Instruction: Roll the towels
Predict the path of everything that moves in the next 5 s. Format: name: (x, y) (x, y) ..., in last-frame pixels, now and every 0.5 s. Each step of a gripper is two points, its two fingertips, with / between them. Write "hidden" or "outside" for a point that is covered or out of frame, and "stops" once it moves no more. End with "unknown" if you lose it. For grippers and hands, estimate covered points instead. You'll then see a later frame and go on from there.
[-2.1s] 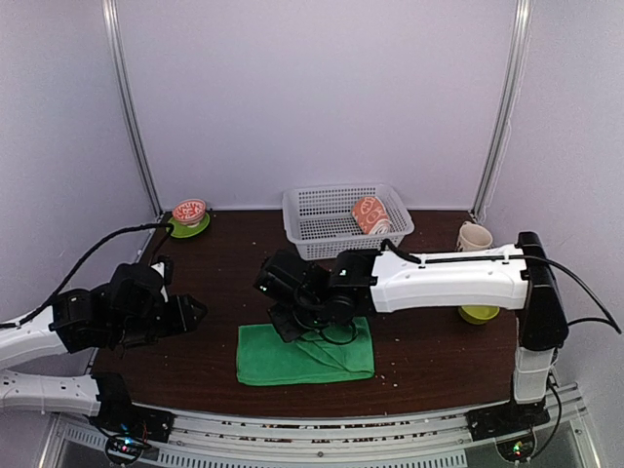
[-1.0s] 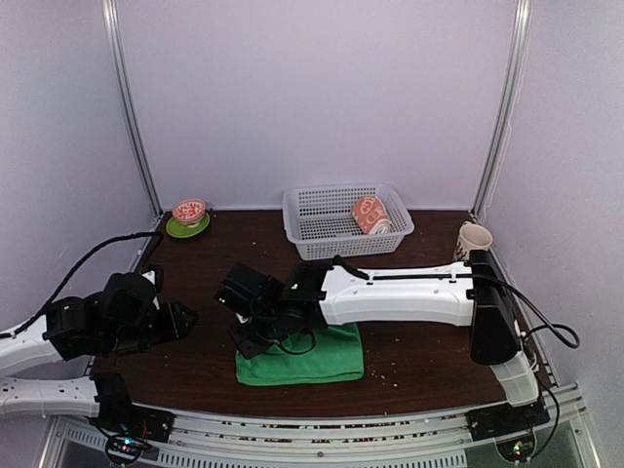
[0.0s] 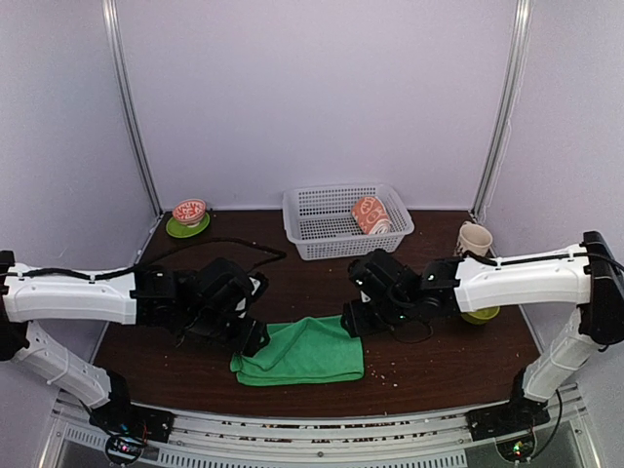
robot's left gripper: (245, 330)/(267, 341) (260, 353)/(275, 369) (262, 362)/(271, 373) (265, 357)/(266, 358) (251, 335)/(252, 335) (239, 318)/(239, 319) (223, 308)/(244, 322) (231, 345)/(253, 356) (232, 362)/(253, 363) (240, 368)/(244, 369) (236, 367)/(237, 367)
robot's right gripper: (343, 322)/(363, 318) (361, 309)/(380, 307) (361, 309)/(380, 307) (362, 309)/(381, 308) (356, 320)/(374, 319) (348, 331)/(366, 329) (347, 335)/(365, 332) stops

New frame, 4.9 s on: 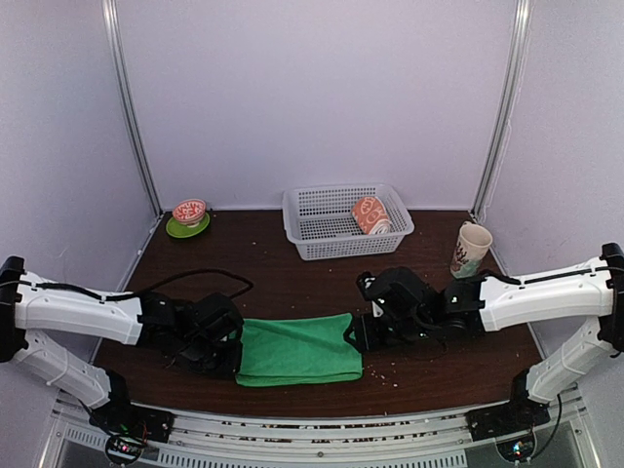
green towel: (296, 350) (296, 351) (296, 352) (296, 352) (296, 352) (297, 352) (298, 352) (298, 352) (299, 352) (304, 352) (322, 352)
robot's left gripper: (237, 368)/(238, 368) (240, 387)/(241, 387) (239, 351)/(263, 354) (270, 343)/(279, 344) (261, 335)/(279, 337) (276, 356)/(291, 360) (271, 367)/(288, 372) (289, 326)/(306, 331) (280, 335)/(296, 340) (276, 338)/(291, 343) (304, 328)/(319, 331)
robot's right gripper: (345, 336)/(363, 333) (343, 336)/(361, 334) (336, 344)/(351, 341) (340, 371)/(353, 369) (338, 341)/(354, 340) (332, 325)/(345, 324) (337, 315)/(351, 315) (362, 350)/(375, 351) (351, 353)/(362, 354) (371, 351)/(372, 351) (416, 330)/(416, 330)

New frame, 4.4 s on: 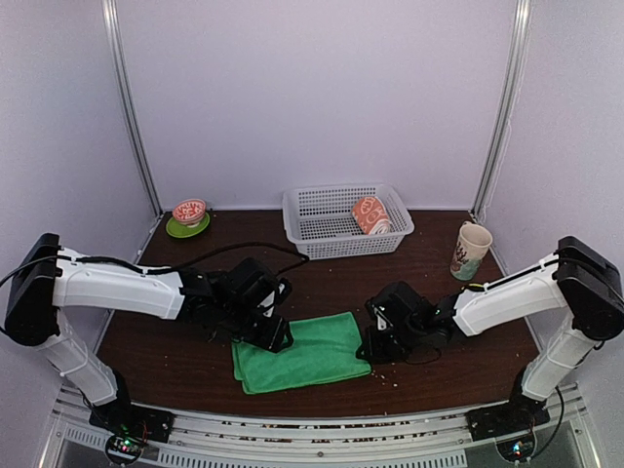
green towel: (299, 352) (317, 352) (335, 351) (351, 351) stops
robot's left gripper: (275, 338)/(291, 343) (291, 332)/(306, 336) (325, 330)/(338, 331) (328, 329)/(340, 330) (351, 325)/(364, 324) (372, 324)/(383, 321) (377, 321)/(389, 317) (381, 322)/(382, 321) (373, 329)/(374, 329) (370, 331)/(373, 331) (361, 332)/(373, 330)
robot's right gripper: (359, 354)/(360, 354) (409, 332)/(410, 331) (407, 338)/(408, 338) (389, 350)/(390, 349) (385, 355)/(386, 355) (385, 355)/(386, 354) (385, 355)/(386, 355) (382, 354)/(391, 351) (396, 344)/(409, 343) (388, 350)/(400, 350) (391, 348)/(395, 348)

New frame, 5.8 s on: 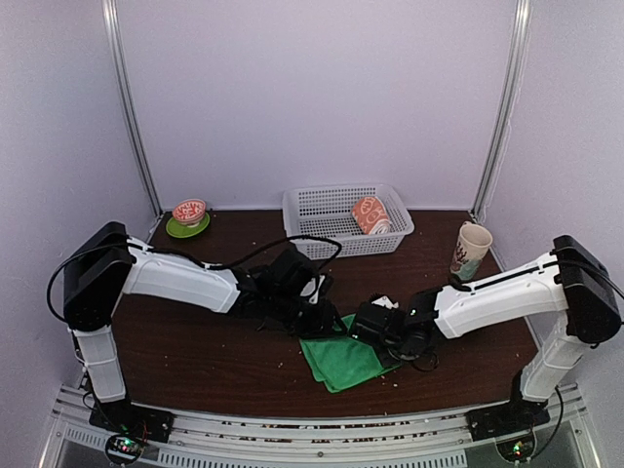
green towel: (355, 349) (355, 349) (354, 349) (354, 349) (354, 349) (354, 349) (352, 348) (348, 349) (344, 352) stops
robot's left gripper: (335, 334)/(346, 332) (368, 326)/(376, 323) (369, 327)/(374, 326) (369, 329)/(372, 328) (368, 330)/(372, 328) (368, 330)/(372, 328) (346, 336)/(355, 333) (312, 342)/(321, 340) (307, 345)/(316, 342) (330, 323)/(338, 320) (343, 325)/(350, 322)
robot's right gripper: (391, 343)/(395, 341) (394, 344)/(398, 342) (386, 341)/(390, 339) (380, 339)/(397, 334) (386, 330)/(402, 331) (388, 335)/(388, 335) (382, 331)/(384, 331) (370, 340)/(371, 339) (346, 352)/(360, 345) (341, 357)/(356, 350) (338, 356)/(355, 350)

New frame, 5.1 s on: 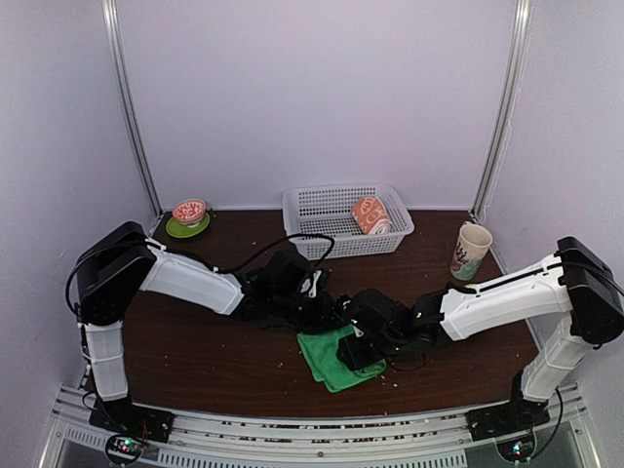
robot's left gripper: (343, 325)/(349, 323) (338, 317)/(344, 314) (347, 324)/(352, 322) (346, 326)/(351, 324) (342, 331)/(347, 329) (331, 341)/(335, 339) (312, 339)/(317, 337) (319, 337)/(322, 335) (326, 341)/(329, 339) (320, 344)/(325, 341) (320, 334)/(325, 331)
robot's right gripper: (338, 356)/(355, 350) (338, 355)/(355, 349) (338, 355)/(356, 348) (359, 331)/(379, 327) (356, 341)/(373, 340) (354, 349)/(357, 349) (347, 346)/(351, 344) (349, 348)/(352, 346) (338, 354)/(349, 347) (340, 354)/(346, 350) (346, 347)/(351, 343)

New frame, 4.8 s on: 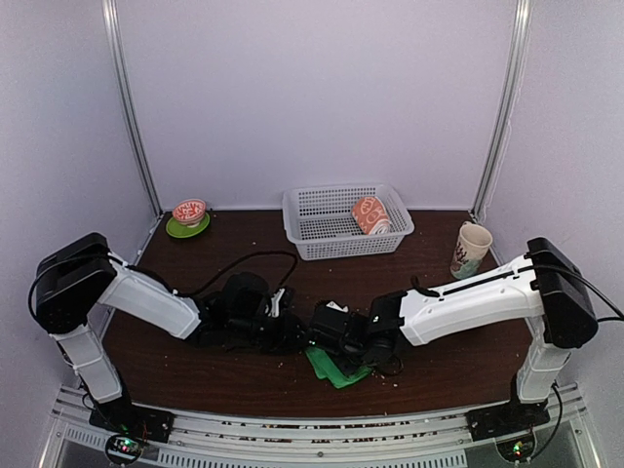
green towel: (337, 350) (337, 347) (337, 347) (339, 348) (347, 347) (347, 347) (339, 349) (339, 349) (337, 349) (336, 349) (349, 338)
robot's left gripper: (312, 342)/(318, 339) (330, 323)/(335, 319) (334, 325)/(338, 321) (330, 330)/(333, 326) (325, 336)/(329, 333) (323, 336)/(326, 332) (338, 311)/(341, 308) (349, 322)/(353, 319) (344, 325)/(348, 323) (338, 331)/(341, 329) (329, 335)/(333, 332)
robot's right gripper: (345, 348)/(351, 344) (344, 348)/(350, 344) (337, 356)/(350, 344) (327, 350)/(349, 335) (359, 342)/(379, 338) (354, 345)/(372, 341) (347, 352)/(366, 345) (346, 353)/(365, 345) (352, 335)/(375, 329) (354, 350)/(373, 349) (359, 346)/(362, 346)

